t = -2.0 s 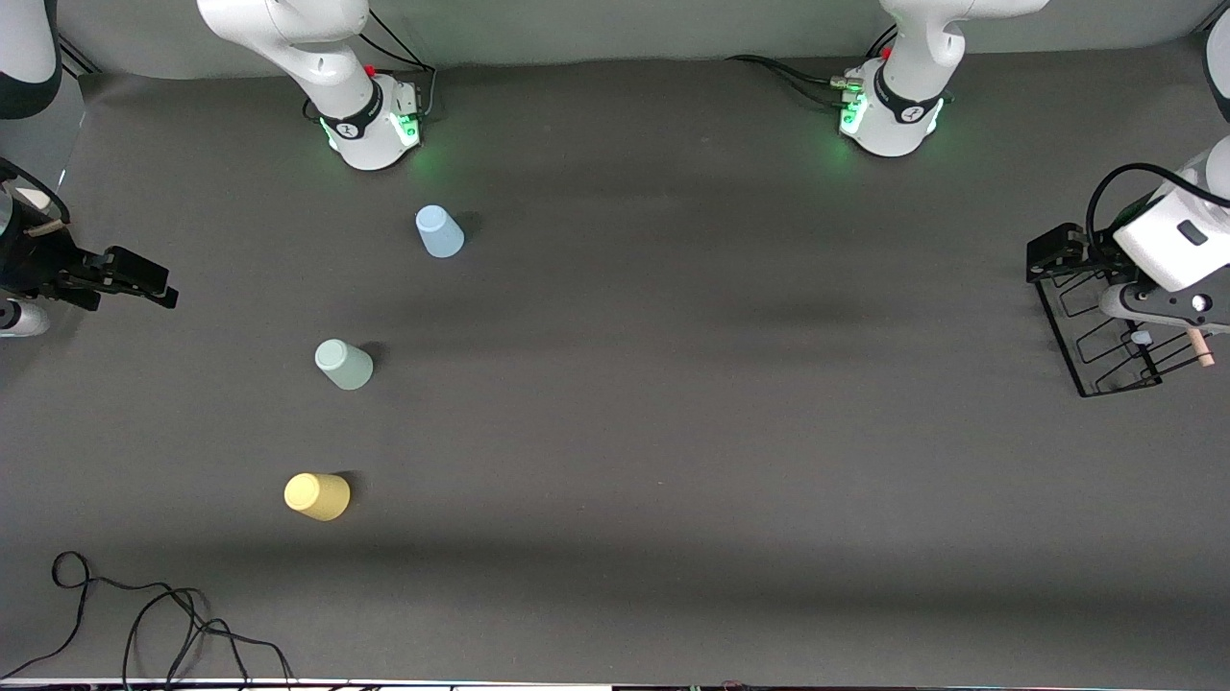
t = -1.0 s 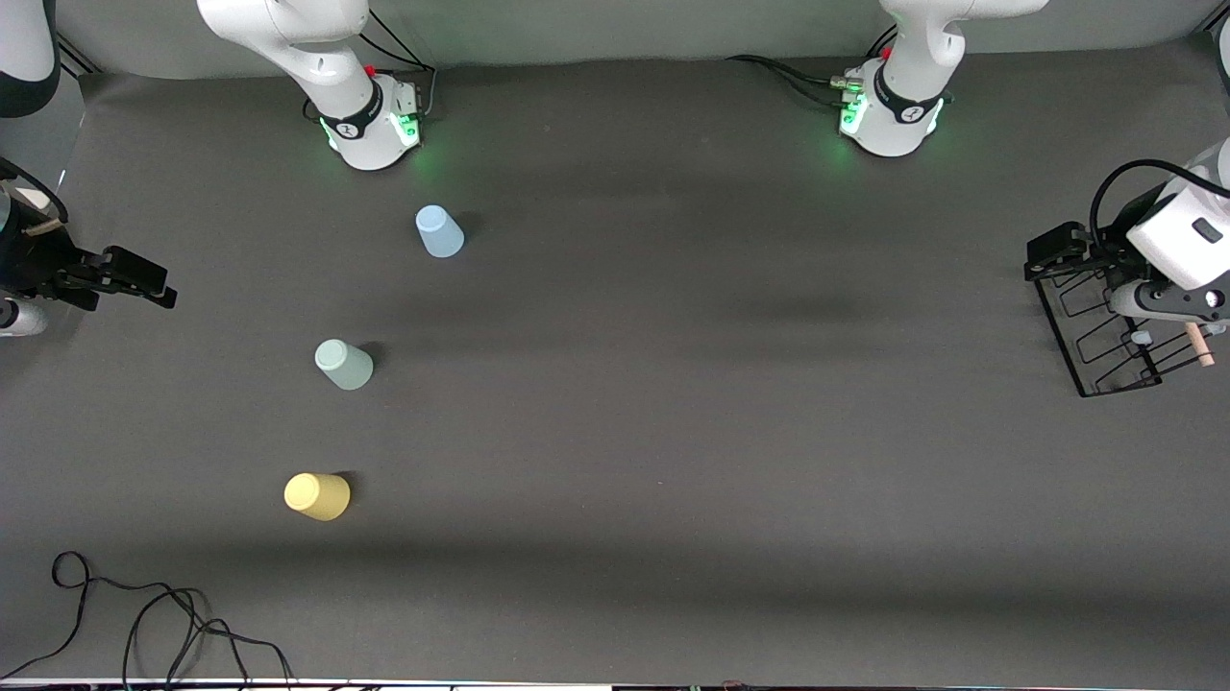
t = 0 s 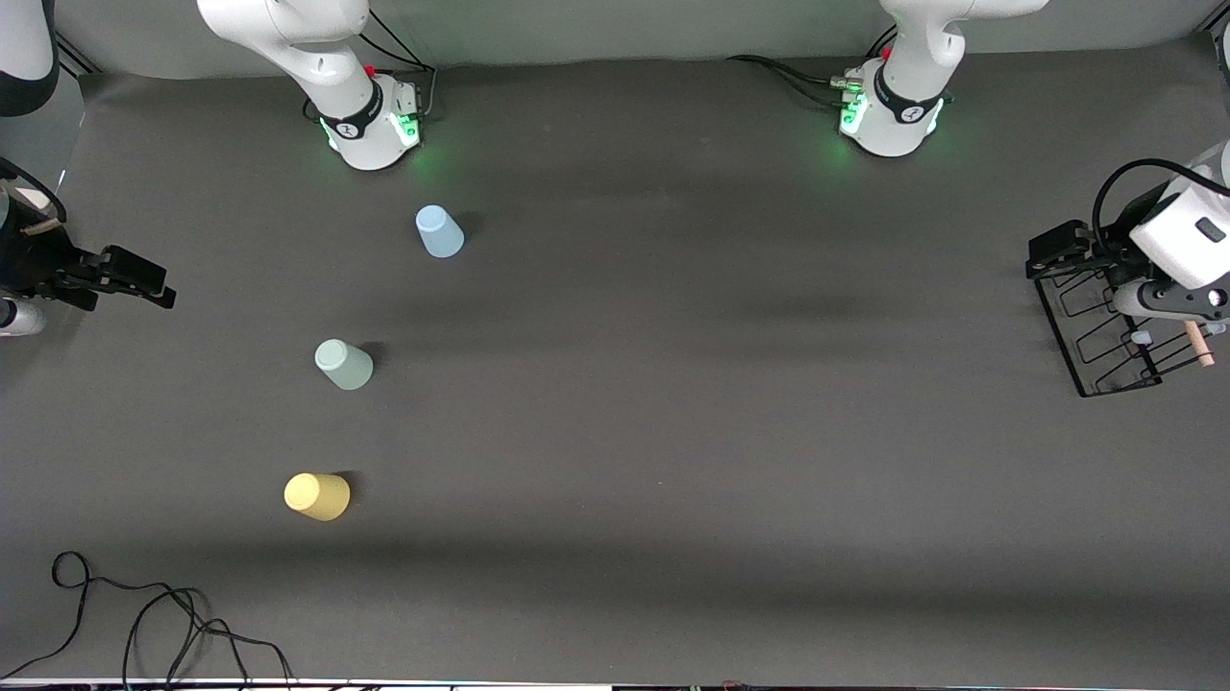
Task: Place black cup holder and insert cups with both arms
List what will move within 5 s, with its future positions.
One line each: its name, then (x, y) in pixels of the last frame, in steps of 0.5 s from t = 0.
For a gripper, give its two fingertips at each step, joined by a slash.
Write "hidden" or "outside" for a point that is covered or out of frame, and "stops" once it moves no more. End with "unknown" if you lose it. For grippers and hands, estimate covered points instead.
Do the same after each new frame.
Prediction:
black wire cup holder with wooden handle: (1126, 315) (1126, 315) (1126, 315) (1126, 315) (1125, 315) (1123, 315) (1095, 321) (971, 348) (846, 374) (765, 359) (683, 344)
robot's left gripper: (1032, 272)/(1110, 278) (1056, 268)/(1137, 272) (1164, 263)/outside (1204, 290)/outside (1173, 313)/outside (1166, 323)/(1199, 320) (1165, 329)/(1175, 328) (1069, 371)/(1079, 370) (883, 385)/(893, 384) (711, 371)/(721, 370) (622, 344)/(632, 344)

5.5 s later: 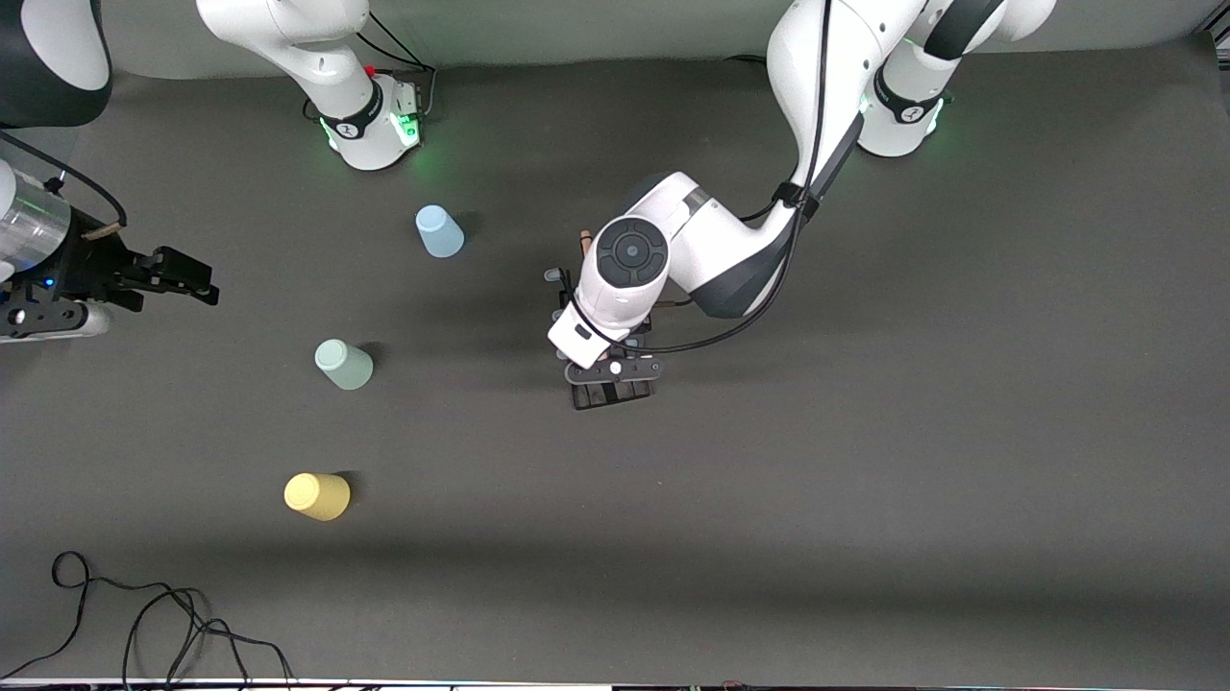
pale green cup: (344, 365) (344, 365) (344, 365) (344, 366) (343, 368) (343, 369) (363, 329) (436, 282) (538, 252) (552, 281) (559, 286)
robot's left gripper: (591, 338)/(602, 337) (585, 350)/(639, 347) (727, 304)/(798, 303) (921, 254)/(1004, 262) (1003, 262)/(1081, 261) (1017, 261)/(1097, 261) stops
robot's right gripper: (145, 303)/(214, 298) (179, 263)/(242, 257) (238, 300)/(295, 294) (286, 355)/(338, 351) (311, 356)/(359, 353) (317, 361)/(350, 359) (262, 328)/(302, 325) (416, 260)/(458, 263) (514, 231)/(553, 237) (529, 260)/(566, 267) (547, 270)/(582, 276)

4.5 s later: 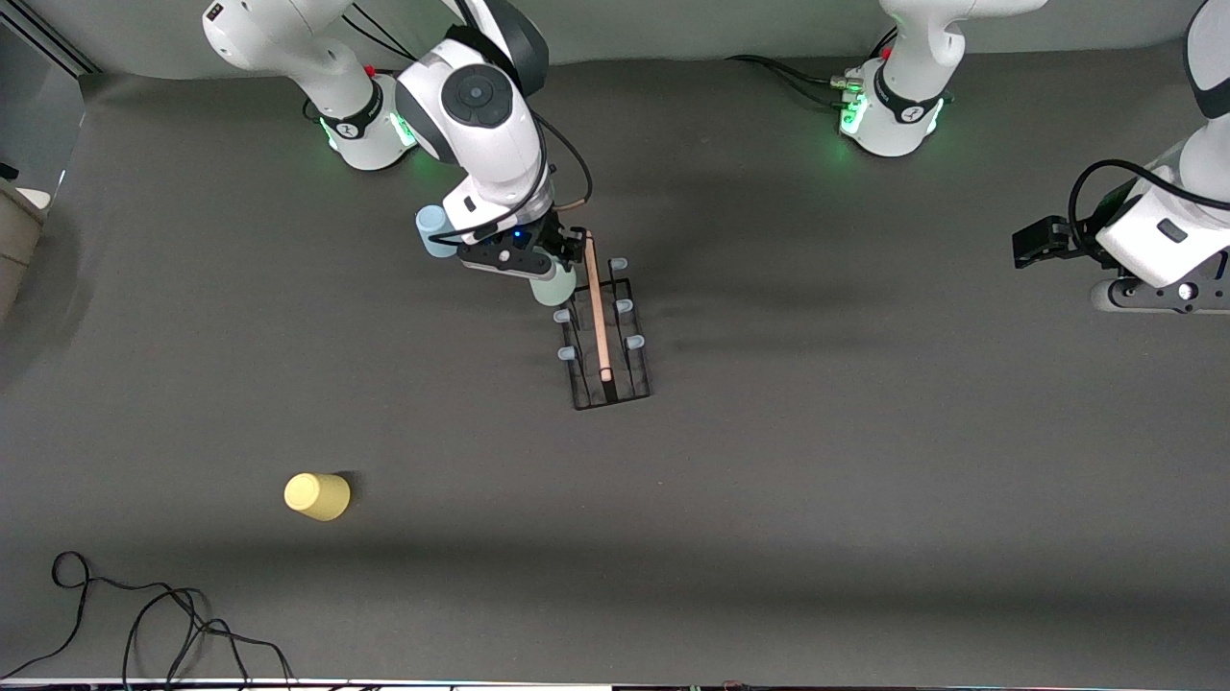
yellow cup: (317, 495) (317, 495) (317, 495) (317, 495) (317, 495) (317, 495) (317, 495) (321, 496) (324, 467) (325, 414) (481, 354)
robot's right gripper: (529, 260)/(566, 266) (546, 270)/(581, 276) (528, 273)/(580, 285) (422, 266)/(488, 276) (211, 376)/(282, 367) (232, 459)/(290, 450) (265, 491)/(319, 486) (286, 495)/(334, 490) (294, 496)/(330, 490) (279, 419)/(324, 414) (452, 339)/(496, 346)

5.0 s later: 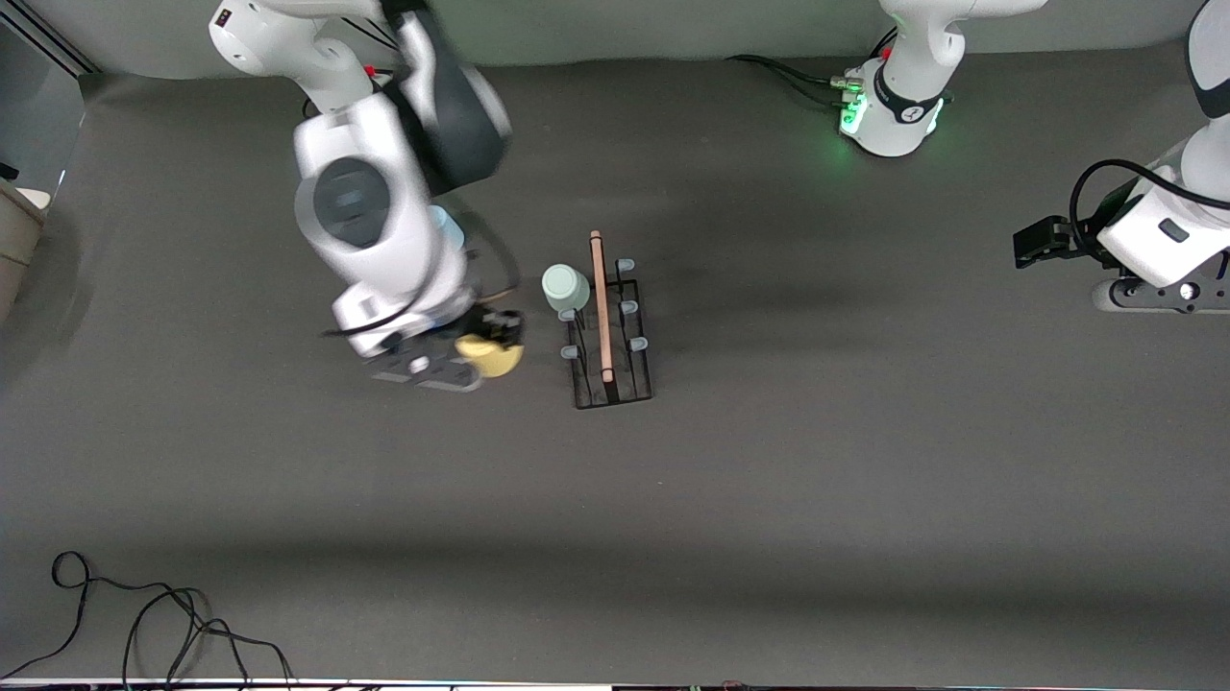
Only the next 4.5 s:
yellow cup: (490, 351) (565, 348) (568, 355) (571, 362) stops
robot's right gripper: (460, 336)/(504, 343) (540, 332)/(581, 343) (547, 349)/(586, 361) (546, 357)/(584, 368) (544, 357)/(590, 370) (516, 326)/(576, 344) (364, 289)/(439, 295) (189, 299)/(265, 296) (108, 293)/(181, 292) (95, 292)/(168, 293)

